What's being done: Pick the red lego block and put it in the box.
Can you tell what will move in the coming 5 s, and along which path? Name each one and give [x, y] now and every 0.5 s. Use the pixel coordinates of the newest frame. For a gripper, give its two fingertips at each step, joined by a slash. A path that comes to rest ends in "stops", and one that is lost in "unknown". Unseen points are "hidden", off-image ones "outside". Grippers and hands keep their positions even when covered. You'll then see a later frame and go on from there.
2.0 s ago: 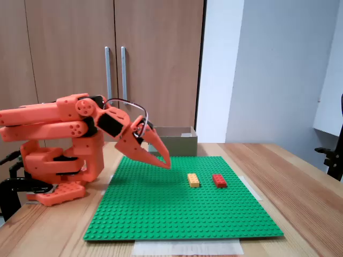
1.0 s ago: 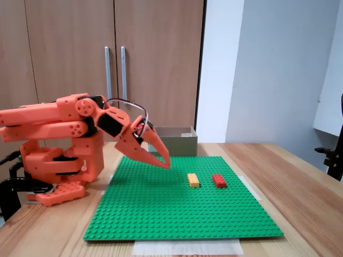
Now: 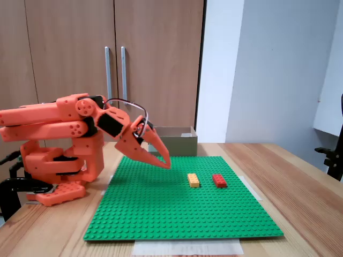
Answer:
gripper: [167, 176]/[167, 176] [167, 176]/[167, 176] [167, 176]/[167, 176] [167, 176]/[167, 176] [167, 176]/[167, 176] [166, 174]/[166, 174] [167, 157]/[168, 156] [189, 136]/[198, 132] [211, 139]/[230, 132] [220, 136]/[234, 131] [214, 147]/[227, 144]

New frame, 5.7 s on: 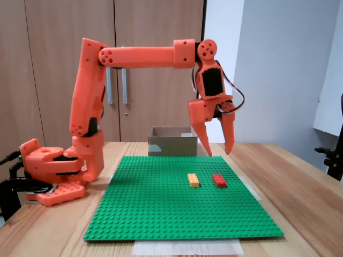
gripper: [213, 156]/[226, 154] [214, 158]/[226, 156] [208, 173]/[218, 173] [213, 178]/[225, 177] [215, 182]/[232, 182] [214, 182]/[230, 182] [212, 185]/[226, 185] [213, 185]/[226, 185] [213, 185]/[220, 184] [213, 185]/[219, 185] [211, 183]/[217, 183]

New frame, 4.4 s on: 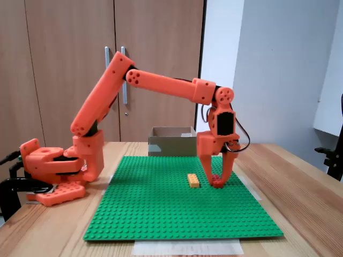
red lego block: [217, 181] [215, 181] [212, 180] [215, 165] [219, 144] [215, 116] [199, 98] [180, 97] [178, 117] [175, 135] [174, 143]
gripper: [213, 185]/[219, 185] [212, 184]/[218, 184] [209, 183]/[215, 183] [213, 169]/[219, 169] [218, 149]/[224, 147] [214, 122]/[220, 119] [197, 102]/[201, 99] [179, 101]/[182, 98] [172, 119]/[175, 117] [173, 139]/[176, 138] [172, 147]/[175, 146]

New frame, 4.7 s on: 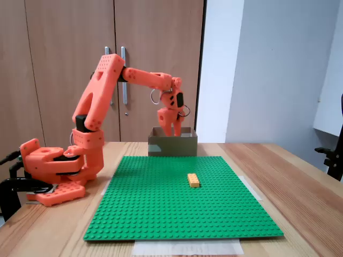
gripper: [172, 144]/[175, 143] [172, 147]/[175, 146] [171, 147]/[174, 145] [171, 147]/[175, 145] [171, 142]/[176, 139] [173, 116]/[178, 113] [173, 108]/[177, 105] [191, 117]/[195, 114] [211, 122]/[214, 119] [208, 130]/[208, 130] [196, 137]/[197, 137]

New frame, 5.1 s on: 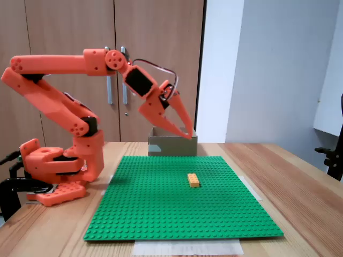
gripper: [193, 138]/[193, 138] [177, 152]/[177, 152] [171, 168]/[171, 168] [168, 174]/[168, 174] stops

